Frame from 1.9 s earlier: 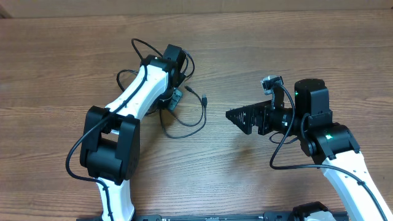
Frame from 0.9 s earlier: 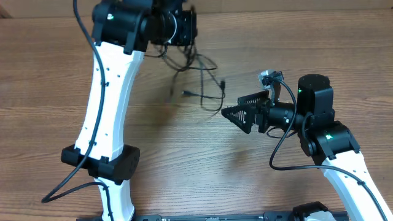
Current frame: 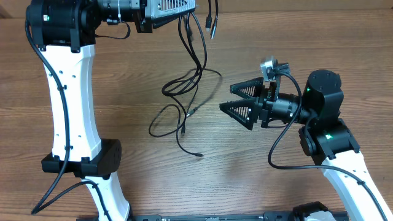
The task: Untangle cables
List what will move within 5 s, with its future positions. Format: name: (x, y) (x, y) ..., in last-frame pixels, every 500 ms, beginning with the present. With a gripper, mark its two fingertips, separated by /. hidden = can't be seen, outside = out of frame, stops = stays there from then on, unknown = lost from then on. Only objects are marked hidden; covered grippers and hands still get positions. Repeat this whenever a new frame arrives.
black cable with silver plugs: (195, 61) (199, 65) (208, 83) (206, 85) (209, 86) (212, 87) (195, 88) (196, 95) (206, 107) (210, 112) (209, 112)
long black USB cable: (185, 71) (193, 72) (200, 86) (196, 87) (200, 88) (198, 91) (183, 92) (182, 95) (184, 103) stops
short thin black USB cable: (175, 123) (192, 103) (192, 106) (189, 104) (193, 104) (196, 109) (182, 112) (180, 117) (185, 122) stops
robot's left gripper: (193, 5)/(193, 5) (193, 15)/(194, 14) (221, 37)/(221, 37) (219, 43)/(220, 43) (224, 47)/(225, 47) (212, 47)/(212, 47) (187, 43)/(193, 37) (184, 45)/(199, 30) (131, 46)/(164, 30) (114, 57)/(148, 46) (116, 65)/(149, 56)
robot's right gripper: (222, 105)/(231, 88) (224, 108)/(228, 79) (223, 92)/(229, 73) (225, 84)/(228, 76) (226, 80)/(226, 80) (238, 73)/(238, 73) (258, 63)/(258, 63) (254, 68)/(255, 68) (251, 78)/(252, 77) (232, 118)/(241, 115) (221, 139)/(239, 127)

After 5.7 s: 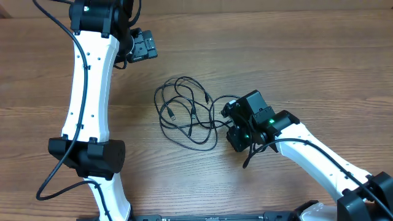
black cable with silver plugs: (208, 111) (207, 103) (209, 71) (214, 66) (215, 72) (215, 71) (215, 69) (225, 58) (234, 48) (252, 41) (266, 42)
long black USB cable: (184, 106) (185, 105) (188, 98) (198, 96) (198, 103) (197, 103) (196, 102) (204, 100) (212, 97) stops
short thin black USB cable: (187, 125) (188, 125) (192, 126) (197, 126) (200, 128) (200, 128) (200, 128) (202, 127) stops
robot's left gripper: (116, 65)/(149, 56) (116, 65)/(149, 56) (116, 65)/(149, 56) (116, 65)/(149, 56) (116, 65)/(149, 55) (163, 57)/(191, 58) (172, 71)/(199, 74) (181, 81)/(209, 84) (190, 83)/(218, 89) (188, 98)/(214, 104) (174, 104)/(202, 105)
robot's right gripper: (230, 138)/(230, 138) (218, 104)/(218, 104) outside (221, 13)/(221, 13) (215, 21)/(215, 21) (215, 19)/(215, 19) (218, 6)/(218, 6) outside outside outside outside

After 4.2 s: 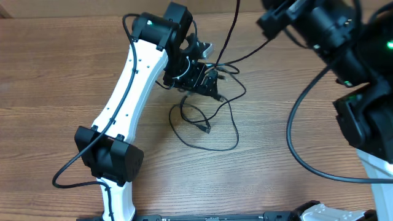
black cable with silver plugs: (239, 43) (261, 40) (269, 43) (260, 53) (255, 54) (261, 58) (286, 55) (298, 73) (343, 89) (364, 124) (297, 56)
long black USB cable: (212, 95) (212, 98) (210, 92) (207, 83) (187, 78) (171, 80) (173, 78) (180, 82) (178, 80) stops
robot's left gripper: (189, 89)/(216, 95) (187, 105)/(213, 110) (171, 97)/(198, 93) (169, 80)/(192, 68) (143, 81)/(163, 62) (119, 88)/(137, 66) (113, 89)/(131, 67) (110, 90)/(128, 69) stops

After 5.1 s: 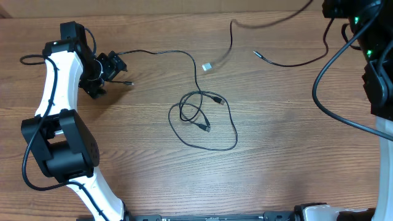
black cable with silver plugs: (279, 37) (301, 60) (332, 58) (336, 67) (340, 75) (341, 78) stops
robot's right gripper: outside outside outside outside outside (358, 17)/(378, 31) (245, 39)/(269, 34) (209, 82)/(230, 70) (195, 103)/(214, 89) (195, 104)/(196, 104) (208, 104)/(208, 104)

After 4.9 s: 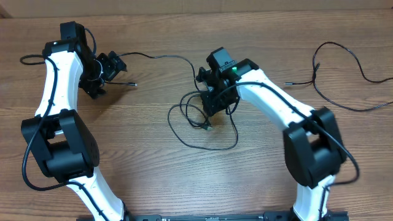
long black USB cable: (177, 85) (184, 79) (192, 79) (208, 82) (242, 89) (298, 104) (304, 110) (314, 116) (343, 129) (350, 131) (364, 135)
short thin black USB cable: (204, 125) (212, 123) stops
robot's right gripper: (207, 108)/(207, 108) (218, 74)/(218, 74) (228, 76)/(228, 76) (271, 86)/(271, 86) (318, 111)/(318, 111) (343, 123)/(343, 123) (347, 122)/(347, 122) (363, 125)/(363, 125) outside outside outside

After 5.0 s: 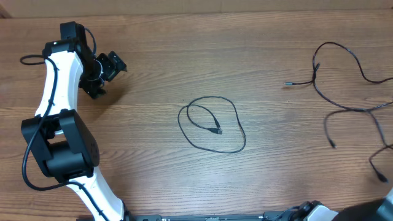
short thin black USB cable: (211, 124) (211, 124) (211, 124) (211, 124) (211, 124) (211, 124) (211, 124) (211, 125) (210, 128) (212, 132) (214, 129)
robot's right gripper: outside outside outside (294, 81)/(320, 90) (231, 112)/(259, 105) (205, 128)/(227, 113) (197, 128)/(217, 112) (195, 128)/(210, 114) (199, 119)/(206, 113) (203, 118)/(203, 118) (201, 93)/(201, 93)

